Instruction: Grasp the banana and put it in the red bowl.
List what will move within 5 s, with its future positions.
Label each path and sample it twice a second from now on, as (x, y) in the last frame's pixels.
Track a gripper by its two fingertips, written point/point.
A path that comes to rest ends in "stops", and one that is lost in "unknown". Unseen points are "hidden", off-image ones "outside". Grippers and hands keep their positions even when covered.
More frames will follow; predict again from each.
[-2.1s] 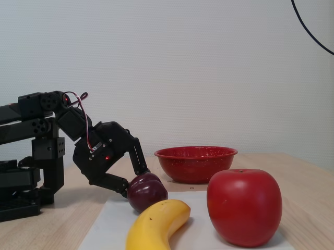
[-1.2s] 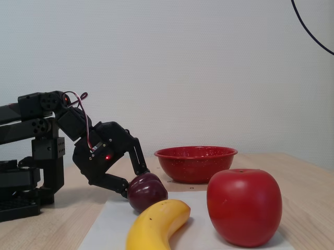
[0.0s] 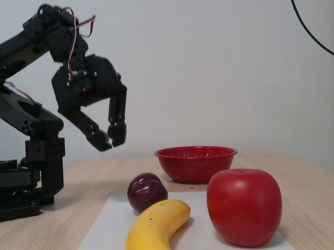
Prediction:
yellow banana: (154, 230) (154, 230) (154, 230) (154, 230) (154, 230) (154, 230) (154, 230) (154, 230) (153, 230) (152, 229) (150, 201)
black robot gripper: (108, 149)/(116, 146) (112, 147)/(122, 144) (118, 149)/(129, 147) (122, 169)/(146, 167) (93, 191)/(175, 185) (96, 216)/(184, 215) (104, 233)/(190, 233) (114, 244)/(194, 244) (118, 240)/(186, 240) (121, 237)/(178, 237) (119, 208)/(170, 203)

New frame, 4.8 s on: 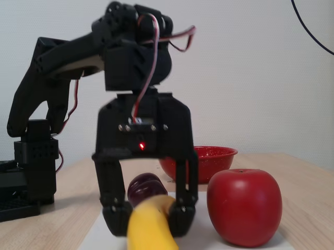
yellow banana: (151, 229) (149, 160) (180, 114) (201, 106) (192, 95) (185, 106) (205, 121) (208, 134) (190, 146) (189, 149) (189, 149)
black robot gripper: (124, 234)/(174, 234) (113, 168)/(165, 156) (147, 133)/(189, 113) (171, 122)/(202, 107) (166, 110)/(189, 96) (161, 118)/(182, 107) (185, 134)/(200, 119) (191, 148)/(203, 132) (187, 155)/(201, 139) (186, 144)/(196, 132) (180, 135)/(187, 130)

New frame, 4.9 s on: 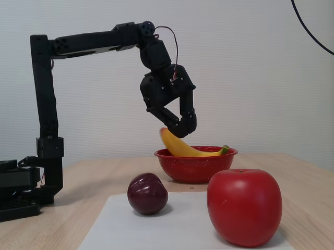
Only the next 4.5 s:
black robot gripper: (182, 137)/(189, 133) (173, 125)/(180, 120) (168, 147)/(175, 141) (164, 171)/(173, 162) (170, 177)/(175, 168) (159, 185)/(165, 176) (147, 193)/(155, 185) (140, 198)/(149, 190) stops

